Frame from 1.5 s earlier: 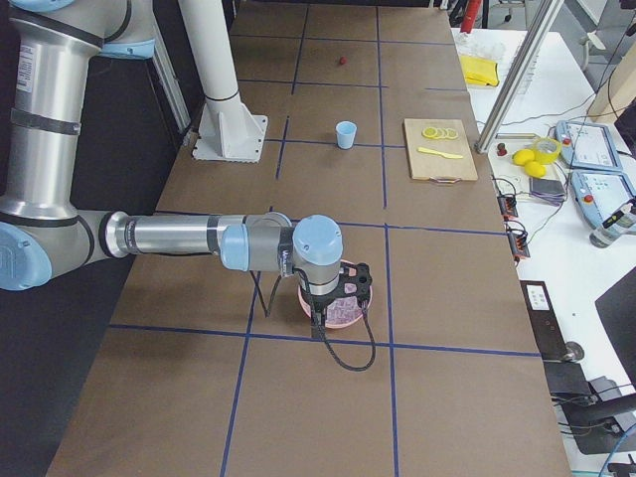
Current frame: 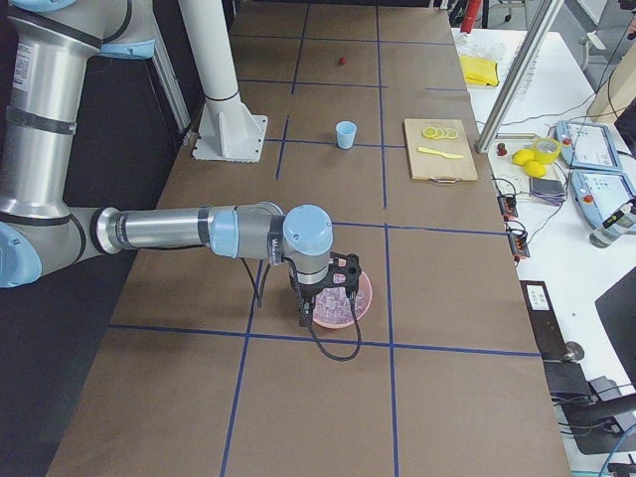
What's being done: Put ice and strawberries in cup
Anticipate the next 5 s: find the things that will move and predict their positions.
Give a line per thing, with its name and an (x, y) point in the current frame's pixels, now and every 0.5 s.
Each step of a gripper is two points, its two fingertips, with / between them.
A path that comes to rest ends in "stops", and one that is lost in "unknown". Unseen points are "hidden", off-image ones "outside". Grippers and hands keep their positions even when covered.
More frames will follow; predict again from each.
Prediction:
robot's right gripper: (311, 284)/(308, 318) (312, 274)/(315, 307) (314, 280)/(321, 311) (316, 285)/(326, 312) (322, 287)/(331, 309) (322, 291)/(332, 311) (324, 291)/(334, 311) (325, 290)/(335, 309) (325, 290)/(334, 310) (326, 295)/(332, 307) (328, 298)/(331, 304)

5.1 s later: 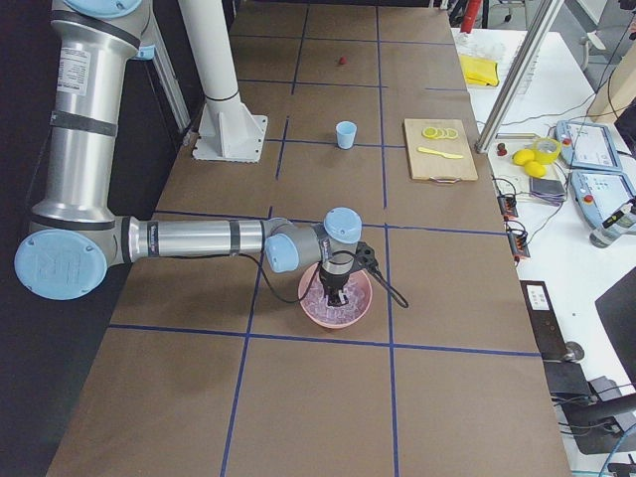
clear ice cube: (338, 303) (338, 270) (338, 237) (339, 200) (341, 161) (343, 122) hidden hidden hidden hidden hidden
robot's right gripper: (328, 297)/(331, 303) (325, 285)/(328, 291) (332, 241)/(333, 247) (339, 174)/(339, 179) (339, 129)/(337, 134) (347, 121)/(345, 125) (347, 120)/(344, 127) (348, 115)/(342, 130) (350, 121)/(342, 138) (344, 169)/(335, 187) (327, 222)/(320, 242)

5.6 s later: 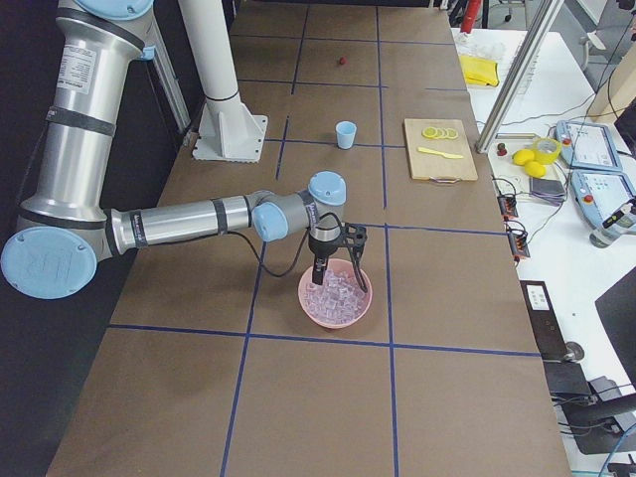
clear ice cube: (330, 292) (330, 292) (330, 292) (330, 292) (330, 292) (330, 291) (330, 287) (332, 253) (335, 216) (338, 178) (340, 138)
robot's right gripper: (324, 260)/(320, 283) (331, 268)/(326, 290) (333, 273)/(329, 295) (335, 274)/(331, 295) (334, 273)/(331, 293) (333, 273)/(329, 291) (331, 278)/(330, 286) (330, 271)/(329, 277) (332, 237)/(331, 244) (342, 170)/(340, 176) (340, 118)/(337, 122)

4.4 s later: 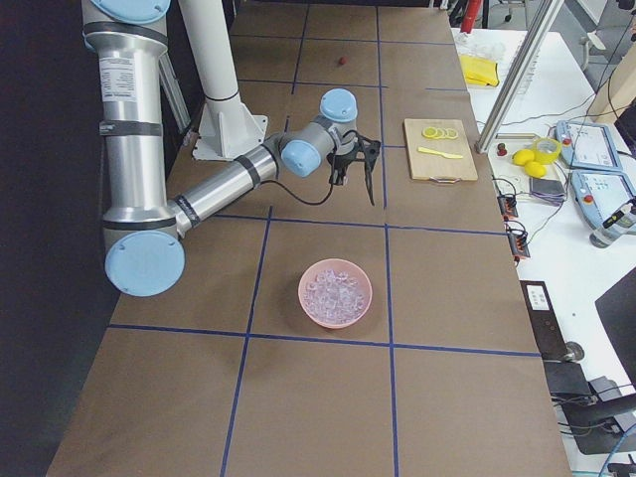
clear ice cube: (338, 183) (340, 143) (341, 116) hidden hidden hidden hidden hidden hidden hidden hidden
robot's right gripper: (342, 179)/(340, 185) (340, 121)/(337, 126) (346, 112)/(344, 116) (346, 120)/(343, 124) (346, 119)/(340, 128) (350, 117)/(343, 127) (351, 145)/(342, 160) (338, 196)/(331, 220) (333, 248)/(335, 275) (341, 266)/(348, 293) (341, 278)/(347, 304)

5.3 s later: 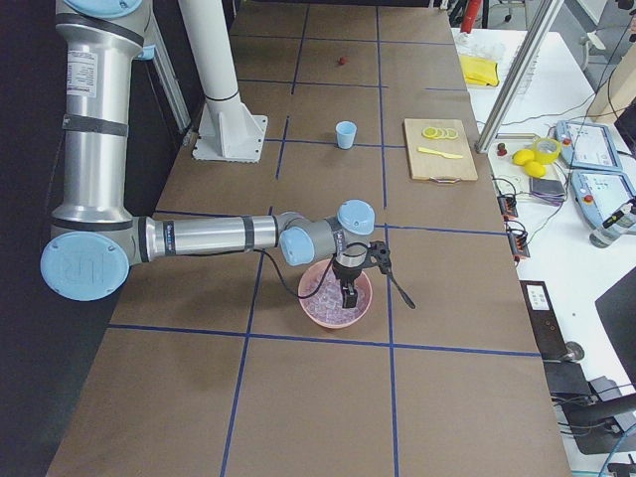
clear ice cube: (347, 304) (347, 304) (347, 301) (347, 297) (344, 259) (340, 204) (335, 149) (337, 130) (339, 118) hidden hidden
robot's right gripper: (339, 279)/(346, 305) (338, 281)/(344, 305) (338, 286)/(342, 302) (340, 290)/(342, 296) (341, 277)/(343, 284) (341, 221)/(342, 227) (338, 144)/(336, 149) (347, 116)/(344, 121) (344, 117)/(341, 121) stops

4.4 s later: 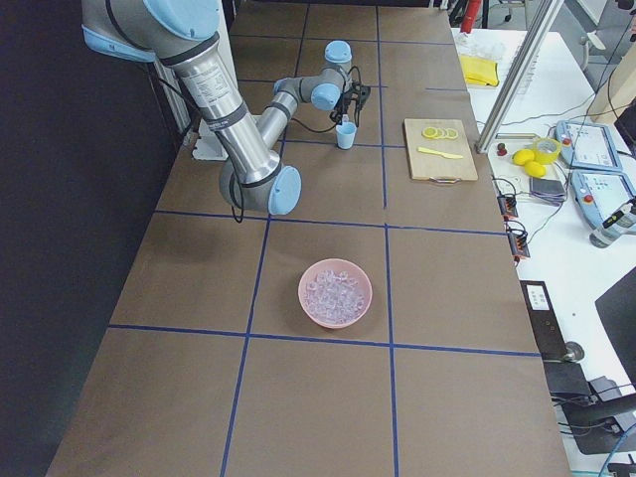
robot's left gripper: outside outside outside outside/(332, 3) (337, 17)/(337, 24) (342, 37)/(343, 46) (340, 49)/(340, 59) (344, 55)/(343, 65) (344, 56)/(343, 65) stops
robot's right gripper: (344, 116)/(340, 124) (345, 116)/(340, 124) (348, 116)/(343, 126) (351, 132)/(340, 152) (339, 175)/(332, 200) (326, 222)/(324, 250) (324, 232)/(323, 261) stops

